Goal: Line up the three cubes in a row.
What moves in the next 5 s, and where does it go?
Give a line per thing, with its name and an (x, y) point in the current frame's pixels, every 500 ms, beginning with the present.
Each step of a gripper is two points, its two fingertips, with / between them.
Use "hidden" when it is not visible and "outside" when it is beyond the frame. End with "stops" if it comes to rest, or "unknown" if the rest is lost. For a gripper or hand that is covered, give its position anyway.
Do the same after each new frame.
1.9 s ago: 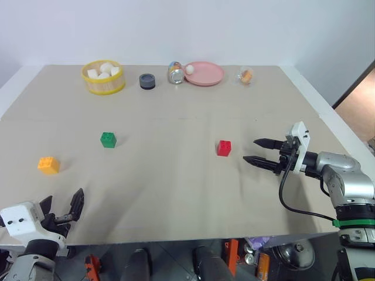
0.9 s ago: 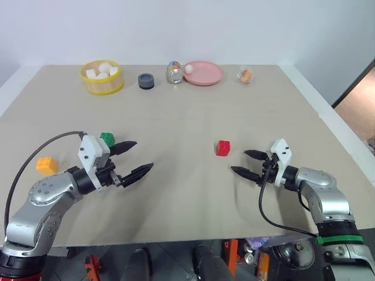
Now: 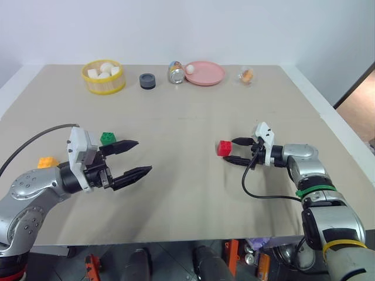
red toy cube: (224, 148) (221, 145) (220, 165) (220, 177) (222, 180) (221, 180) (226, 182) (224, 182) stops
left gripper: (139, 142)/(152, 167) (139, 148)/(152, 172) (138, 161)/(148, 186) (141, 167)/(148, 194) (143, 169)/(150, 197) (142, 169)/(150, 196) (141, 162)/(150, 187) (136, 171)/(152, 185) (117, 164)/(138, 169) (100, 155)/(124, 154) (99, 149)/(123, 148)
right gripper: (231, 140)/(223, 157) (225, 142)/(219, 152) (223, 161)/(218, 172) (223, 172)/(219, 185) (225, 173)/(221, 188) (220, 166)/(221, 189) (231, 166)/(233, 190) (254, 113)/(247, 134) (226, 107)/(218, 129) (202, 115)/(195, 139) (204, 118)/(195, 141)

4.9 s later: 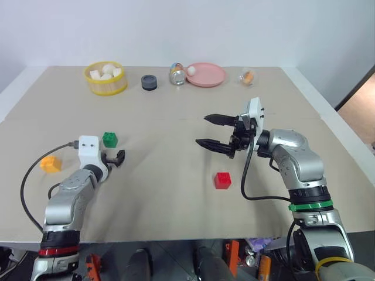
green toy cube: (110, 140) (111, 139) (134, 158) (157, 177) (172, 186) (182, 188) (189, 187) (193, 184) stops
left gripper: (98, 150)/(124, 150) (101, 141)/(122, 142) (127, 156)/(143, 164) (154, 172)/(163, 186) (171, 178)/(177, 196) (182, 181)/(187, 198) (189, 180)/(193, 196) (192, 178)/(196, 193) (193, 176)/(198, 192) (196, 173)/(197, 195) (198, 167)/(199, 190)
right gripper: (204, 118)/(195, 140) (206, 119)/(196, 142) (214, 128)/(208, 152) (222, 137)/(219, 162) (233, 146)/(232, 172) (239, 153)/(237, 181) (241, 155)/(239, 185) (241, 154)/(239, 184) (241, 154)/(238, 183) (241, 153)/(238, 183) (241, 150)/(238, 180)

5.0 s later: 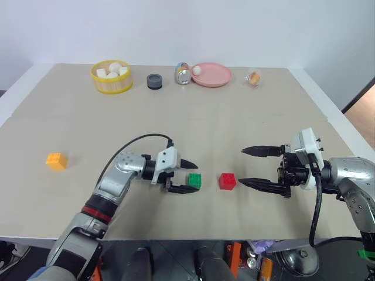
red toy cube: (227, 181) (227, 181) (227, 181) (224, 181) (219, 178) (218, 178) (221, 181) (223, 183) stops
green toy cube: (195, 182) (195, 182) (195, 182) (192, 182) (188, 180) (187, 180) (188, 183) (190, 184) stops
yellow toy cube: (57, 161) (57, 161) (57, 161) (54, 162) (50, 164) (49, 164) (59, 161) (97, 143) (148, 173) (163, 182) (162, 181)
left gripper: (198, 167)/(199, 190) (166, 159)/(169, 180) (107, 167)/(123, 175) (60, 175)/(85, 173) (45, 172)/(69, 171) (43, 166)/(63, 165) (53, 162)/(70, 162) (93, 144)/(107, 146) (146, 169)/(155, 181) (163, 176)/(169, 191) (161, 175)/(167, 190)
right gripper: (241, 150)/(238, 180) (240, 148)/(237, 177) (215, 142)/(214, 172) (196, 138)/(196, 169) (194, 138)/(194, 169) (195, 138)/(194, 168) (196, 137)/(195, 166) (202, 136)/(200, 165) (218, 139)/(221, 170) (217, 142)/(219, 173) (219, 145)/(220, 176)

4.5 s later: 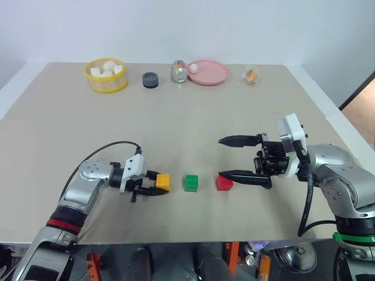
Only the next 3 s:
left gripper: (163, 176)/(169, 191) (161, 175)/(167, 190) (160, 174)/(165, 189) (159, 173)/(163, 188) (158, 174)/(162, 190) (153, 173)/(156, 192) (145, 170)/(146, 194)
right gripper: (217, 142)/(219, 173) (219, 145)/(220, 176) (221, 148)/(221, 180) (222, 151)/(222, 183) (223, 149)/(223, 181) (223, 148)/(223, 178) (223, 146)/(223, 176)

